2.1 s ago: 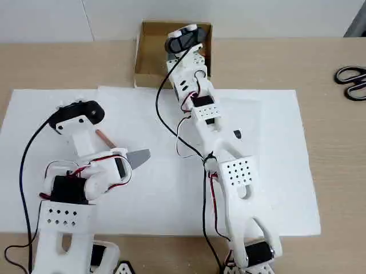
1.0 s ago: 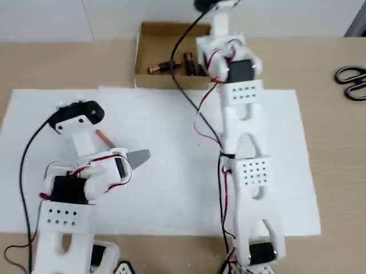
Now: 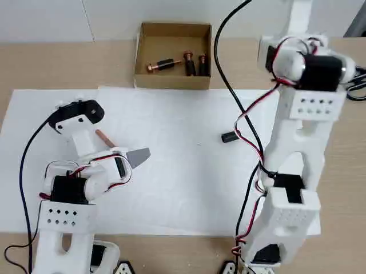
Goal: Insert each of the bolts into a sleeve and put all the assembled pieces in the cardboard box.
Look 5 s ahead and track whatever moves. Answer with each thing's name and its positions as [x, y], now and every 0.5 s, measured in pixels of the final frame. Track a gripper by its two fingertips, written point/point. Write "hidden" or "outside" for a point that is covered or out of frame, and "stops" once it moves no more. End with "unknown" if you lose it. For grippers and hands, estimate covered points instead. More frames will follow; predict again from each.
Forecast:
left gripper: [103, 158]/[150, 151] [102, 158]/[149, 150] [79, 160]/[117, 143] [78, 156]/[114, 136] [76, 149]/[112, 127] stops
right gripper: [263, 83]/[290, 83] [250, 110]/[278, 116] [249, 123]/[273, 134] [245, 129]/[269, 138] [237, 125]/[263, 132] [231, 124]/[253, 136] [224, 122]/[242, 140] [222, 122]/[240, 141] [223, 125]/[237, 143] [223, 126]/[237, 143] [225, 128]/[236, 143]

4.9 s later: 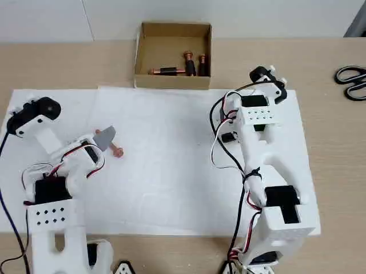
black sleeve: [231, 136] [231, 138] [230, 140] [235, 143] [233, 149] [229, 151] [225, 153] [225, 155] [226, 154] [231, 157] [234, 159]
left gripper: [77, 148]/[114, 128] [77, 148]/[114, 128] [77, 148]/[114, 128] [74, 148]/[112, 127] [67, 146]/[114, 130] [60, 157]/[113, 147] [58, 160]/[113, 152] [58, 160]/[113, 152] [58, 160]/[114, 153] [73, 152]/[120, 158] [87, 144]/[121, 165]
right gripper: [225, 127]/[237, 142] [227, 132]/[234, 144] [226, 135]/[235, 145] [229, 142]/[241, 141] [228, 149]/[239, 144] [223, 151]/[234, 146] [220, 154]/[231, 149] [219, 155]/[231, 151] [221, 155]/[232, 150] [225, 157]/[236, 153] [228, 159]/[239, 155]

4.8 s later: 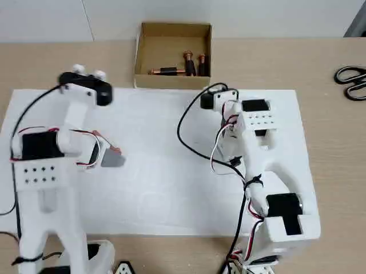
copper bolt: [107, 143] [107, 143] [107, 143] [107, 143] [107, 143] [109, 146] [117, 127] [129, 121] [133, 138] [135, 139] [137, 139]
black sleeve: [234, 159] [234, 159] [234, 159] [234, 159] [234, 159] [234, 159] [234, 159] [238, 151] [247, 127] [249, 132] [250, 135]
left gripper: [85, 147]/[125, 161] [90, 141]/[120, 161] [92, 143]/[128, 131] [101, 155]/[122, 142] [102, 156]/[119, 145] [108, 152]/[116, 147] [113, 131]/[122, 131] [118, 125]/[124, 131] [124, 135]/[125, 143] [126, 136]/[127, 144] [126, 133]/[128, 141]
right gripper: [228, 159]/[239, 155] [228, 159]/[239, 155] [228, 159]/[239, 155] [228, 159]/[239, 155] [228, 159]/[239, 155] [228, 159]/[239, 155] [228, 159]/[239, 155] [232, 151]/[244, 147] [241, 132]/[253, 127] [243, 136]/[256, 131] [244, 139]/[257, 134]

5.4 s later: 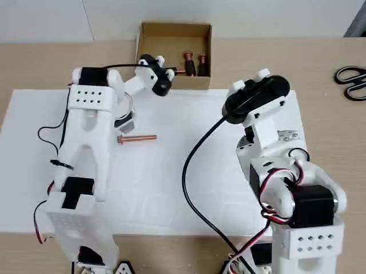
copper bolt: [137, 139] [137, 139] [137, 139] [137, 139] [137, 139] [137, 140] [135, 137] [129, 136] [128, 143] [129, 142] [128, 139]
left gripper: [118, 126]/[127, 132] [119, 125]/[135, 126] [114, 130]/[133, 124] [119, 136]/[135, 128] [127, 143]/[139, 132] [131, 147]/[140, 135] [131, 139]/[138, 134] [126, 135]/[134, 134] [125, 139]/[133, 141] [127, 134]/[135, 135] [125, 130]/[133, 132]

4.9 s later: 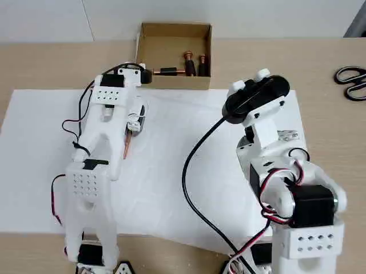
copper bolt: [129, 142] [125, 125] [121, 107] [122, 94] [137, 99] [153, 103] [171, 117] [183, 128] [187, 133] [188, 138] [189, 149]
black sleeve: [250, 135] hidden hidden hidden hidden [205, 155] [199, 156] [197, 157] [197, 158] [195, 160] [193, 161]
left gripper: [126, 134]/[134, 135] [121, 118]/[131, 119] [115, 102]/[128, 103] [114, 90]/[128, 90] [130, 94]/[144, 93] [146, 97]/[160, 96] [165, 111]/[178, 112] [177, 121]/[190, 124] [181, 125]/[194, 128] [182, 132]/[195, 135] [178, 141]/[194, 145]
right gripper: [244, 139]/[257, 134] [247, 146]/[260, 140] [250, 153]/[263, 147] [247, 159]/[261, 152] [223, 159]/[236, 153] [200, 159]/[212, 153] [193, 160]/[205, 154] [191, 160]/[203, 154] [190, 162]/[203, 155] [189, 163]/[201, 157] [187, 163]/[200, 157]

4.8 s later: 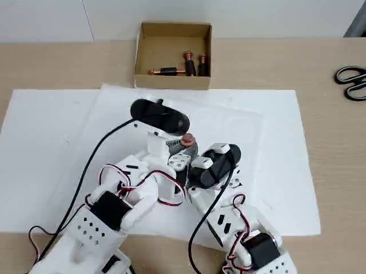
copper bolt: [188, 147] [190, 151] [192, 156] [193, 161] [195, 160] [215, 151] [214, 105] [194, 52] [191, 43] hidden [185, 66]
black sleeve: [193, 160] [193, 161] [193, 162] [193, 162] [195, 162] [215, 153] hidden hidden hidden hidden [186, 67]
left gripper: [182, 141]/[194, 144] [173, 142]/[194, 146] [164, 143]/[193, 149] [156, 143]/[193, 151] [115, 147]/[155, 147] [105, 149]/[146, 147] [105, 149]/[145, 147] [105, 149]/[145, 147] [105, 149]/[145, 147] [105, 149]/[145, 147] [105, 145]/[145, 143]
right gripper: [188, 163]/[200, 157] [187, 164]/[200, 157] [187, 164]/[200, 158] [187, 164]/[200, 158] [189, 163]/[202, 157] [209, 154]/[222, 148] [207, 108]/[221, 102] [187, 55]/[200, 50] [185, 46]/[196, 42] [182, 47]/[203, 41] [183, 30]/[207, 23]

